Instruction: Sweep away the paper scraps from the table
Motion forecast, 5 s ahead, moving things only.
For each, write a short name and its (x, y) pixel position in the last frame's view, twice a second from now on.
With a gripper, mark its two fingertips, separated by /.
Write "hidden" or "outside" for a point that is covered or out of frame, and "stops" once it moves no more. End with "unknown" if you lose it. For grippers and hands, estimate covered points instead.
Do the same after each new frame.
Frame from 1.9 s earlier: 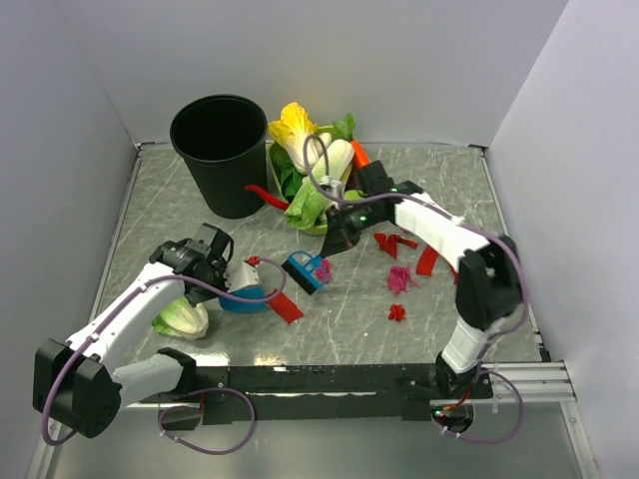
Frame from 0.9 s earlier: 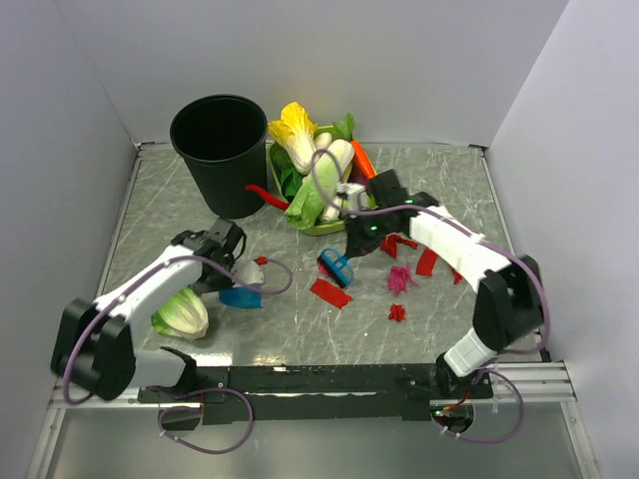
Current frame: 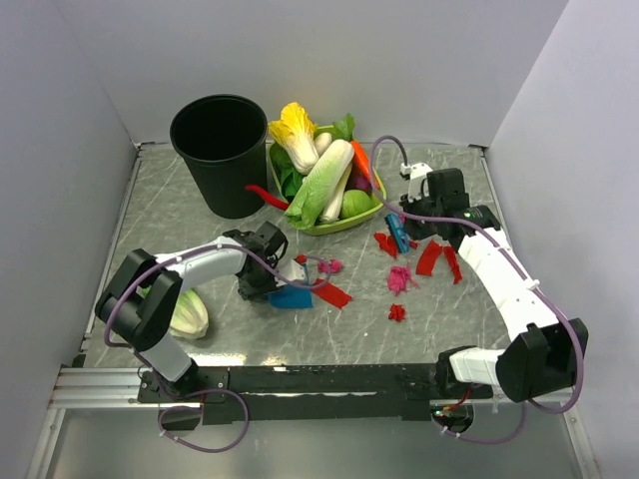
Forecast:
blue hand brush: (398, 233) (405, 230) (410, 220) (408, 239) (364, 255) (339, 271) (342, 266) (345, 273) (344, 294) (337, 284) (361, 281)
blue dustpan: (288, 287) (288, 284) (283, 280) (279, 287) (295, 287) (309, 289) (313, 292) (310, 295) (306, 298) stops
wide flat red paper scrap: (332, 293) (332, 293) (331, 293) (330, 293) (335, 295) (338, 301) (340, 304) (336, 306) (329, 308) (336, 306) (335, 305)
small pink paper scrap: (330, 266) (330, 266) (330, 266) (330, 266) (318, 277) (311, 293) (309, 300) (304, 303) (299, 306) stops
twisted red paper scrap: (393, 243) (393, 243) (393, 243) (390, 244) (351, 264) (329, 277) (327, 283) (325, 288) (321, 291) (321, 290) (314, 289)
robot's left gripper: (251, 290)/(252, 299) (249, 298)/(250, 302) (240, 292)/(240, 292) (235, 290)/(235, 290) (250, 286)/(250, 286) (272, 296)/(272, 296) (274, 297)/(274, 297) (262, 302)/(262, 302) (262, 304)/(262, 304) (266, 305)/(266, 305) (262, 302)/(262, 302)
robot's right gripper: (405, 228)/(407, 228) (410, 226)/(412, 225) (413, 216)/(414, 215) (407, 236)/(408, 235) (360, 255)/(361, 254) (337, 267)/(338, 266) (347, 252)/(348, 252) (363, 268)/(364, 267) (353, 281)/(354, 280) (348, 273)/(349, 272) (370, 273)/(372, 272)

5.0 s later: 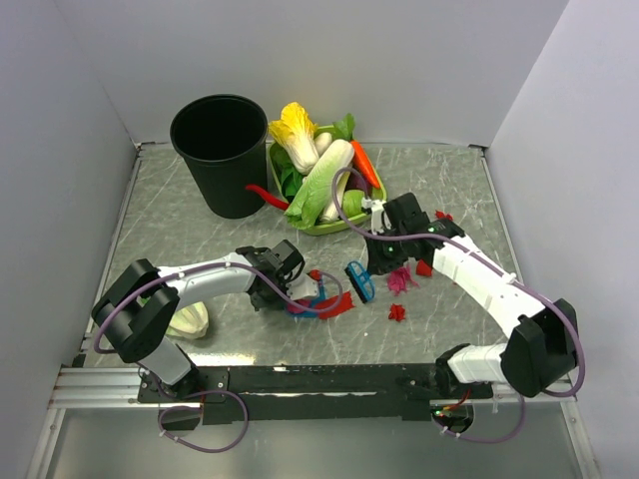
blue hand brush: (361, 280) (352, 283) (342, 271) (348, 267) (358, 267) (370, 256) (391, 241) (412, 227) (418, 221) (411, 229) (406, 237)
blue dustpan: (305, 296) (308, 296) (315, 295) (323, 292) (326, 289) (328, 284) (337, 254) (345, 223) (324, 168) (269, 119) (187, 89)
wide flat red paper scrap: (335, 305) (333, 302) (332, 295) (337, 290) (342, 291) (346, 290) (358, 259) (371, 228) (351, 164) (287, 107) (198, 78)
small pink paper scrap: (298, 305) (301, 304) (308, 303) (316, 299) (322, 298) (326, 293) (336, 267) (346, 242) (327, 185) (274, 133) (193, 104)
twisted red paper scrap: (313, 289) (317, 287) (325, 283) (330, 277) (337, 276) (339, 273) (347, 244) (355, 215) (332, 156) (272, 103) (184, 70)
robot's left gripper: (262, 302)/(262, 302) (264, 302)/(264, 302) (270, 305)/(270, 305) (281, 300)/(281, 300) (290, 295)/(291, 302) (291, 296)/(292, 301) (295, 293)/(296, 297) (317, 254)/(318, 260) (297, 194)/(300, 199) (244, 157)/(248, 160) (158, 130)/(164, 132)
robot's right gripper: (369, 271)/(370, 271) (356, 269)/(357, 268) (350, 263)/(351, 263) (357, 258)/(358, 258) (365, 257)/(366, 256) (378, 246)/(380, 245) (406, 228)/(408, 228) (432, 217)/(433, 217) (427, 216)/(428, 216) (421, 224)/(422, 224) (417, 229)/(418, 229)

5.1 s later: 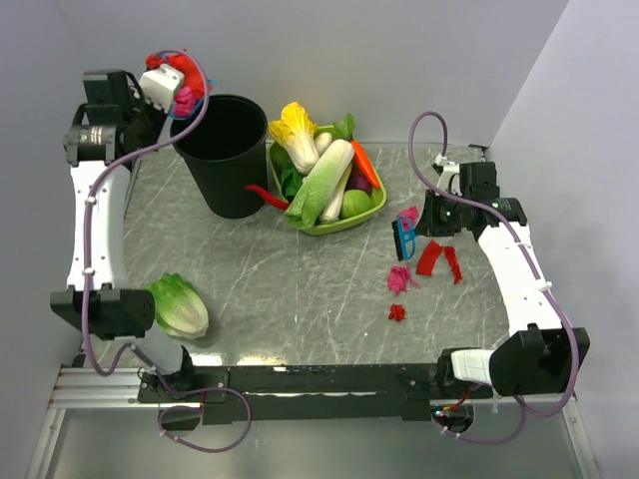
blue hand brush: (405, 237) (405, 239) (409, 241) (427, 220) (461, 231) (475, 252) (446, 268) (401, 273) (403, 273) (368, 281) (374, 273)
blue dustpan: (178, 86) (168, 81) (189, 84) (209, 65) (275, 198) (317, 281) (321, 297) (321, 295) (324, 295) (339, 289) (338, 289)
wide flat red paper scrap: (188, 75) (207, 118) hidden hidden hidden hidden hidden hidden hidden hidden hidden
twisted red paper scrap: (174, 67) (196, 86) hidden hidden hidden hidden hidden hidden hidden hidden hidden
flat red paper strip: (428, 258) (428, 258) (428, 258) (428, 258) (428, 258) (428, 258) (415, 265) (377, 283) (375, 284) (349, 290) (351, 286)
narrow red paper strip: (452, 264) (452, 264) (452, 264) (452, 264) (452, 264) (452, 264) (435, 268) (388, 279) (387, 279) (358, 288) (362, 285)
frayed pink paper scrap: (400, 279) (400, 279) (400, 279) (400, 279) (400, 279) (400, 279) (391, 283) (364, 293) (362, 293) (333, 294) (331, 293)
robot's left gripper: (153, 127)/(158, 130) (129, 103)/(132, 108) (152, 83)/(152, 89) (155, 75)/(159, 81) (252, 221)/(253, 227) (285, 276)/(285, 281) (286, 290)/(285, 295) (286, 290)/(287, 295) (288, 293)/(289, 298) (302, 287)/(302, 294) (300, 285)/(301, 296)
robot's right gripper: (417, 230)/(418, 230) (417, 233)/(419, 233) (420, 236)/(421, 236) (432, 220)/(434, 220) (466, 214)/(468, 213) (482, 246)/(484, 246) (442, 255)/(444, 254) (403, 262)/(404, 262) (409, 262)/(410, 262) (372, 269)/(373, 269) (383, 261)/(384, 261)

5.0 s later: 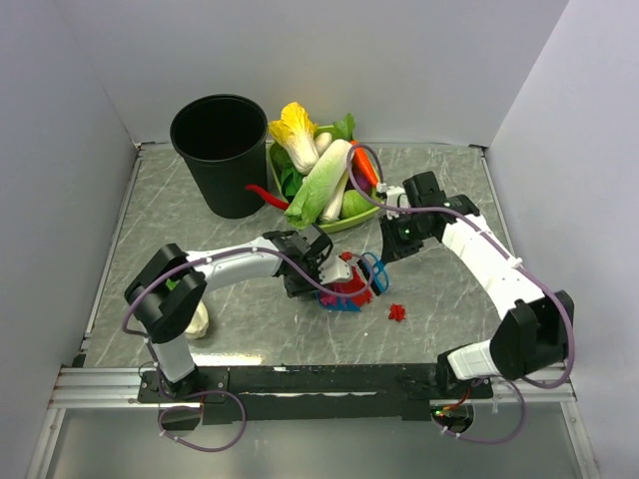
blue hand brush: (374, 272) (406, 272) (414, 284) (403, 287) (380, 281) (365, 275) (371, 267) (387, 260) (389, 273) (371, 276) (359, 273)
blue dustpan: (337, 289) (338, 289) (339, 287) (340, 286) (342, 287) (344, 287) (343, 282) (337, 280) (325, 284) (330, 282) (338, 278)
flat red paper strip: (351, 285) (354, 285) (355, 284) (354, 285) (350, 288) (350, 288) (351, 279) (350, 275) (339, 279) stops
narrow red paper strip: (362, 285) (363, 285) (364, 284) (362, 284) (359, 286) (358, 286) (366, 280) (360, 276) (356, 279) (351, 278) (348, 275)
small red paper ball: (396, 312) (396, 312) (396, 312) (388, 311) (373, 309) (364, 307) (358, 308) (349, 316) stops
robot's left gripper: (299, 283)/(301, 295) (289, 285)/(291, 296) (289, 291)/(290, 298) (291, 291)/(291, 293) (290, 287)/(290, 290) (299, 288)/(299, 291) (299, 287)/(300, 290) (289, 282)/(289, 285) (275, 287)/(275, 290) (280, 287)/(280, 290) (292, 282)/(293, 285)
robot's right gripper: (384, 260)/(385, 260) (422, 263)/(423, 263) (426, 273)/(428, 273) (414, 285)/(416, 285) (388, 268)/(390, 268) (374, 261)/(375, 261) (377, 255)/(379, 255) (403, 245)/(405, 245) (401, 260)/(402, 260) (372, 264)/(373, 263) (365, 262)/(366, 262)

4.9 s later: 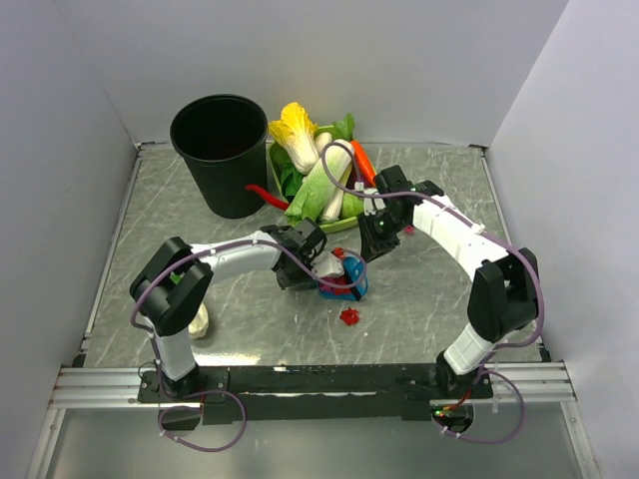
blue hand brush: (354, 275) (369, 267) (400, 252) (418, 246) (418, 247) (415, 250) (414, 250) (412, 251) (411, 251) (392, 242) (351, 282)
blue dustpan: (337, 279) (340, 276) (347, 272) (365, 244) (351, 184) (294, 120) (196, 83) (172, 75) (177, 73) (190, 61) (217, 90)
flat red paper strip: (339, 278) (344, 270) (353, 266) (373, 239) (360, 179) (299, 116) (202, 80) (193, 85) (211, 97) hidden hidden
narrow red paper strip: (346, 276) (351, 271) (359, 268) (379, 241) (368, 180) (306, 114) (207, 76) (198, 78) (217, 87) hidden hidden
frayed pink paper scrap: (330, 282) (334, 278) (341, 274) (357, 247) (345, 193) (287, 132) (198, 100) (180, 89) (187, 85) hidden hidden
robot's left gripper: (289, 282)/(290, 285) (292, 283)/(292, 286) (299, 280)/(299, 283) (316, 259)/(316, 262) (313, 219)/(314, 223) (257, 164)/(260, 166) (162, 130)/(166, 131) (125, 110)/(128, 113) (121, 72)/(121, 76) (124, 75)/(126, 79) (166, 131)/(169, 134)
robot's right gripper: (363, 261)/(364, 261) (374, 255)/(376, 255) (397, 245)/(399, 244) (430, 235)/(432, 235) (427, 239)/(429, 239) (426, 239)/(427, 239) (424, 240)/(425, 240) (422, 241)/(423, 241) (423, 241)/(424, 241) (417, 233)/(418, 233) (365, 271)/(365, 270)

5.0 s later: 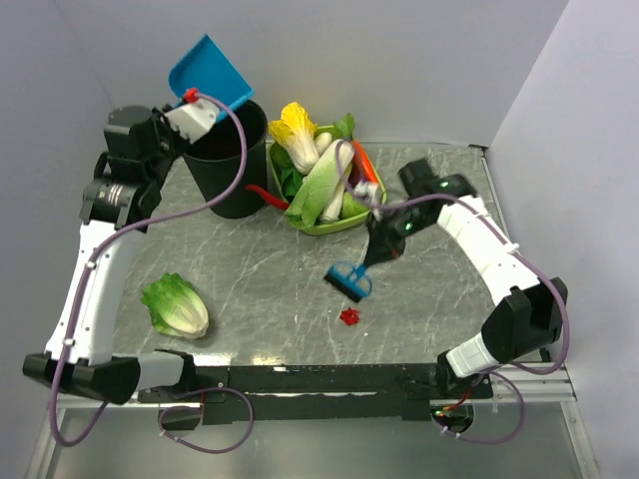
blue hand brush: (350, 279) (357, 308) (383, 295) (411, 250) (435, 194) hidden hidden (464, 209) (408, 249) (404, 251) (412, 270)
blue dustpan: (209, 79) (296, 193) (304, 208) (312, 284) (311, 295) (309, 303) (309, 304) (310, 297) (306, 289) (294, 286) (283, 294)
small red paper ball: (349, 316) (349, 316) (369, 301) (390, 295) stops
crumpled pink paper scrap: hidden hidden (407, 219) (407, 219) (407, 219) (406, 222) (392, 257) (390, 260) (357, 295) (343, 309) (341, 310)
crumpled red paper scrap: hidden hidden hidden hidden (447, 222) hidden hidden (448, 228) (377, 273) (347, 290) (342, 292)
robot's left gripper: (162, 127)/(166, 130) (241, 214)/(243, 218) (248, 224)/(249, 228) (259, 275)/(258, 279) (258, 281)/(258, 285) (258, 290)/(257, 294) (258, 294)/(258, 298) (259, 292)/(259, 295) (255, 285)/(255, 289) (249, 281)/(249, 285) (229, 285)/(228, 288)
robot's right gripper: (365, 264)/(365, 263) (366, 293)/(367, 292) (392, 278)/(393, 278) (425, 237)/(426, 236) (439, 190)/(440, 189) (418, 212)/(418, 210) (425, 231)/(426, 229) (459, 201)/(460, 200) (408, 241)/(409, 240) (407, 243)/(408, 242) (422, 263)/(423, 262)

